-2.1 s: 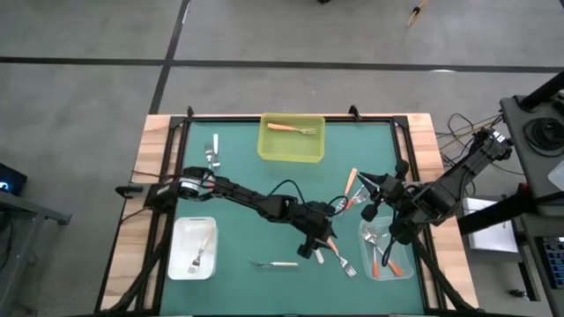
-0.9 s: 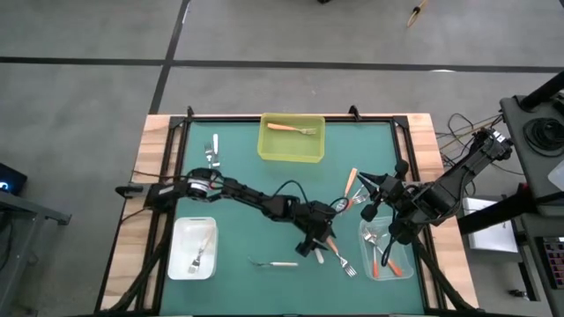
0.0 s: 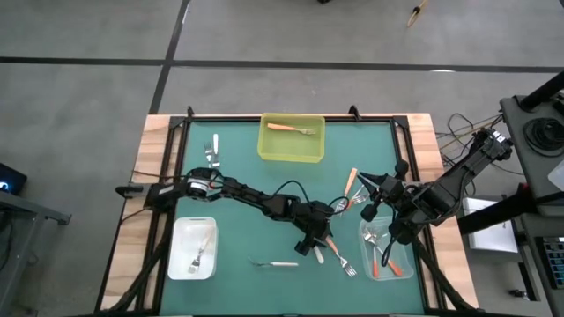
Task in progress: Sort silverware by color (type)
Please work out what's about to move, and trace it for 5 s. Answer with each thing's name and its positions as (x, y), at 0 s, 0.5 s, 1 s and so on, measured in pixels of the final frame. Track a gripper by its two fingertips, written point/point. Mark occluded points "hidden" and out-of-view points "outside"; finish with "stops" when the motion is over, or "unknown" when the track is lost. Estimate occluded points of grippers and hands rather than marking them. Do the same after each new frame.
peach-handled fork: (340, 256) (337, 251) (338, 247) (319, 207) (299, 166) (284, 133) stops
robot's left gripper: (331, 238)/(326, 247) (329, 241)/(327, 244) (329, 238)/(327, 241) (317, 226)/(315, 228) (300, 176)/(299, 179) (276, 128)/(276, 130) (274, 127)/(274, 130) (277, 129)/(277, 131) (280, 129)/(280, 131) stops
robot's right gripper: (358, 176)/(359, 174) (358, 176)/(359, 174) (358, 176)/(359, 174) (358, 176)/(359, 175) (356, 170)/(357, 169) (355, 149)/(356, 148) (357, 142)/(358, 141) (357, 143)/(358, 142) (352, 141)/(353, 140) (349, 140)/(350, 139) (351, 131)/(352, 130)

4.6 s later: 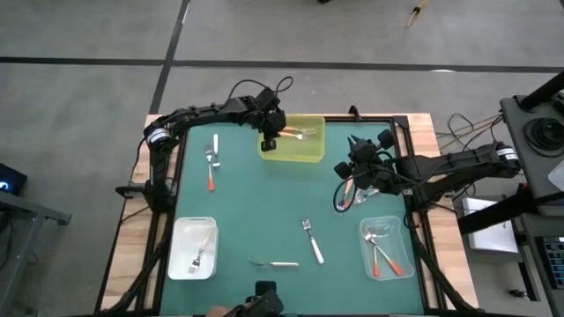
robot's left gripper: (280, 133)/(280, 136) (283, 131)/(283, 133) (282, 135)/(282, 137) (283, 135)/(283, 138) (284, 134)/(284, 137) (284, 134)/(284, 137) (283, 134)/(283, 138) (281, 132)/(282, 137) (272, 135)/(273, 139) (252, 152)/(253, 156) (234, 165)/(236, 169)

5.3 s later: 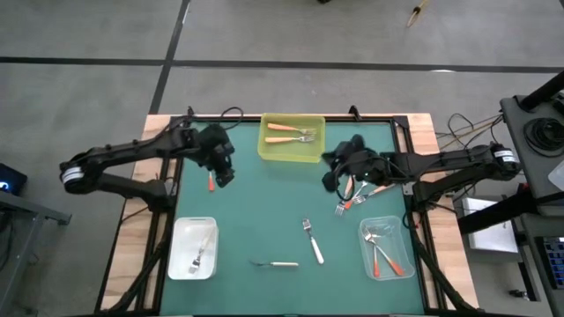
white-handled fork: (314, 242) (314, 242) (314, 242) (314, 242) (314, 242) (314, 242) (312, 244) (304, 235) (294, 222) (290, 217) (289, 215)
robot's left gripper: (230, 167)/(233, 172) (233, 178)/(234, 183) (234, 188)/(235, 193) (235, 192)/(235, 198) (237, 191)/(237, 197) (238, 191)/(238, 197) (240, 190)/(239, 196) (245, 189)/(245, 195) (258, 195)/(257, 201) (265, 200)/(264, 212) (276, 205)/(275, 218)
robot's right gripper: (320, 156)/(321, 155) (296, 200)/(297, 198) (309, 223)/(310, 222) (316, 246)/(317, 245) (312, 245)/(319, 238) (310, 246)/(317, 239) (312, 244)/(313, 242) (311, 238)/(312, 237) (294, 225)/(295, 224) (293, 216)/(293, 215) (295, 212)/(295, 211)

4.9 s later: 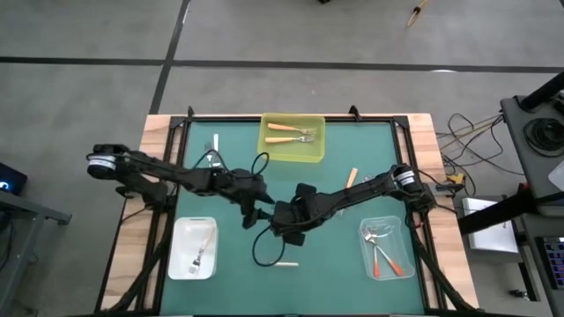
white-handled fork: (289, 215) hidden hidden hidden hidden (284, 190) (271, 176) (266, 171) (271, 171) (271, 169) (276, 170)
robot's left gripper: (275, 205)/(273, 218) (278, 202)/(279, 212) (280, 202)/(281, 208) (280, 204)/(280, 205) (280, 196)/(280, 196) (268, 182)/(268, 182) (248, 166)/(248, 166) (250, 164)/(250, 164) (255, 162)/(255, 162) (254, 162)/(254, 162) (259, 163)/(259, 163)
robot's right gripper: (295, 212)/(295, 211) (295, 212)/(295, 211) (295, 211)/(295, 210) (293, 212)/(294, 210) (296, 209)/(296, 207) (302, 187)/(303, 185) (286, 201)/(287, 199) (279, 186)/(280, 184) (273, 176)/(274, 174) (267, 175)/(272, 167) (263, 174)/(269, 160)

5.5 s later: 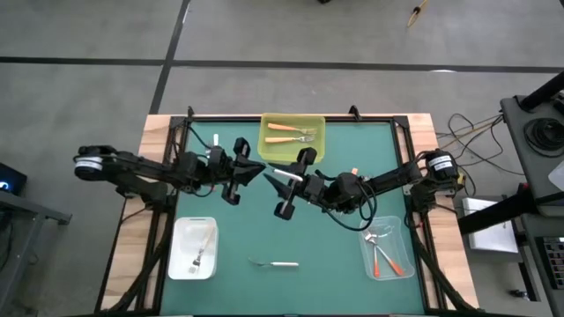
white-handled fork: (281, 172) (281, 171) (282, 172) (290, 170) (298, 169) (295, 169) (295, 170) (294, 170) (290, 173) (286, 176) (282, 173)
robot's left gripper: (265, 166)/(265, 166) (266, 166)/(266, 167) (272, 168)/(270, 177) (271, 166)/(272, 179) (259, 162)/(260, 177) (275, 168)/(274, 184) (292, 165)/(294, 181) (297, 167)/(299, 182) (299, 177)/(299, 190) (298, 183)/(298, 183) (290, 172)/(291, 173)
robot's right gripper: (264, 171)/(268, 163) (266, 166)/(267, 165) (270, 165)/(270, 164) (291, 154)/(291, 153) (294, 163)/(295, 162) (292, 165)/(293, 164) (293, 164)/(294, 163) (293, 165)/(294, 164) (288, 170)/(288, 169) stops

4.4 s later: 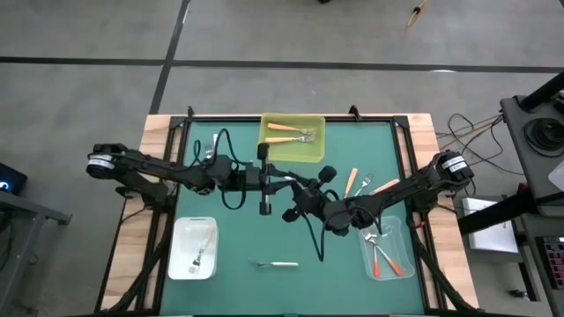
white-handled fork: (287, 176) (283, 174) (269, 168) (244, 181) (216, 207) (196, 236) (192, 243) (192, 247) (195, 249) stops
robot's left gripper: (298, 181)/(298, 183) (293, 176)/(293, 177) (279, 164)/(280, 165) (250, 172)/(250, 173) (219, 205)/(219, 206) (209, 225)/(209, 226) (203, 238)/(203, 238) (205, 239)/(206, 240) (205, 238)/(206, 239) (204, 236)/(205, 238) (200, 230)/(202, 237)

